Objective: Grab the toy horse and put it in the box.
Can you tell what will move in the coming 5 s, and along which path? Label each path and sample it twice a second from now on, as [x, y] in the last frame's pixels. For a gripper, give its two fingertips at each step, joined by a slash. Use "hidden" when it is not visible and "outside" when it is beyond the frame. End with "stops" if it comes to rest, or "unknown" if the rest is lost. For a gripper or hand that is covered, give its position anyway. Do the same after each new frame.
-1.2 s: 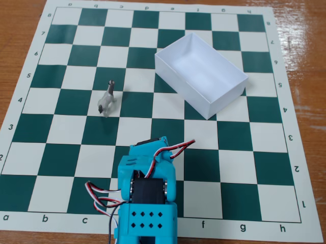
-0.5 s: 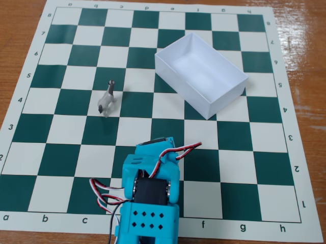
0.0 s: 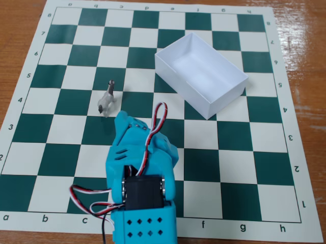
gripper: outside/[154, 240] [148, 233]/[150, 206] [141, 178]/[144, 163] [129, 168]/[130, 155] [126, 164]/[126, 162] [129, 151]/[130, 148] [176, 126]/[177, 122] [183, 127]/[186, 119] [174, 150]/[183, 133] outside/[155, 238] outside/[157, 234]

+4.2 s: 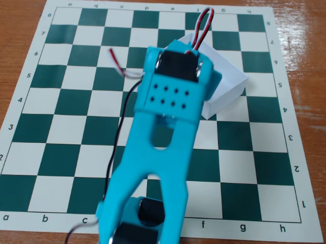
gripper: [155, 209]/[166, 185] outside/[156, 243] outside/[156, 238] outside stops

